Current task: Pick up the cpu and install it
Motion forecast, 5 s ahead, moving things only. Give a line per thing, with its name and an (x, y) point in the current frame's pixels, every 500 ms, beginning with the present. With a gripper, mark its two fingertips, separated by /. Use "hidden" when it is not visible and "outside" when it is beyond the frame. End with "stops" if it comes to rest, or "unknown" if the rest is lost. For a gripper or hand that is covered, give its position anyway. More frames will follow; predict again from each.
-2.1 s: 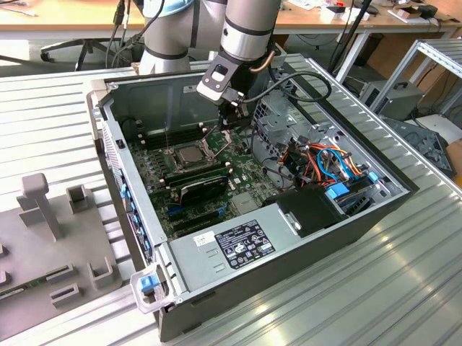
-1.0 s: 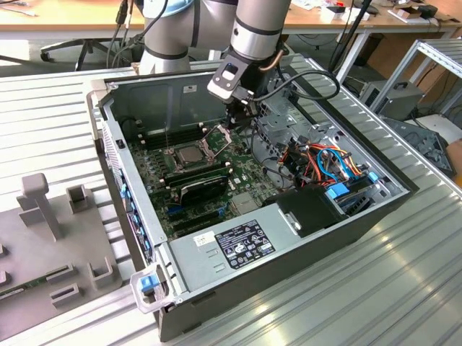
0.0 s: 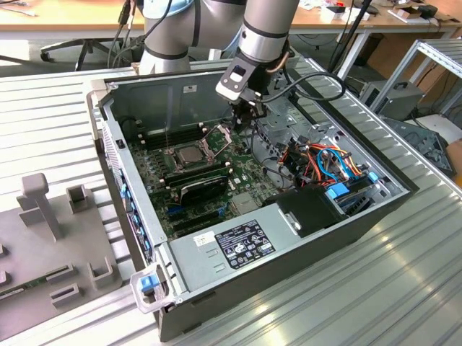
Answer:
metal CPU socket load plate: (217, 142) (217, 142) (217, 142) (216, 142) (214, 141) (209, 141) (197, 148) (190, 153) stops
gripper: (236, 126)/(236, 126) (237, 129)/(237, 128) (236, 130)/(236, 130) (234, 131)/(234, 131) (229, 132)/(229, 132) (220, 134)/(220, 134) (210, 136)/(210, 136) stops

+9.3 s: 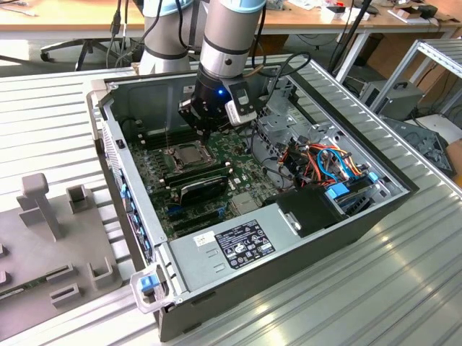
gripper: (205, 140)/(204, 140) (205, 140)/(204, 140) (204, 141)/(204, 141) (204, 141)/(204, 141) (204, 141)/(204, 141) (204, 142)/(204, 142) (203, 142)/(203, 142) (199, 144)/(199, 144) (195, 145)/(194, 145) (189, 148)/(189, 148) (186, 150)/(186, 150)

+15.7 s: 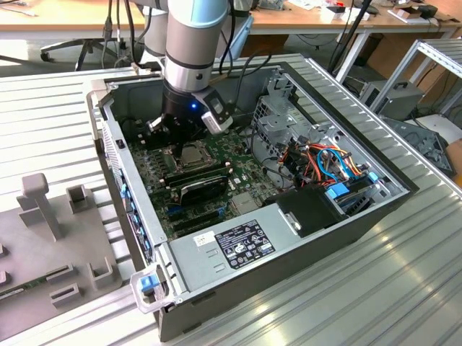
gripper: (177, 152)/(177, 152) (177, 154)/(177, 154) (177, 154)/(177, 155) (177, 156)/(177, 156) (177, 155)/(177, 155) (177, 150)/(177, 150) (178, 145)/(178, 145) (179, 139)/(178, 139) (179, 131)/(179, 131) stops

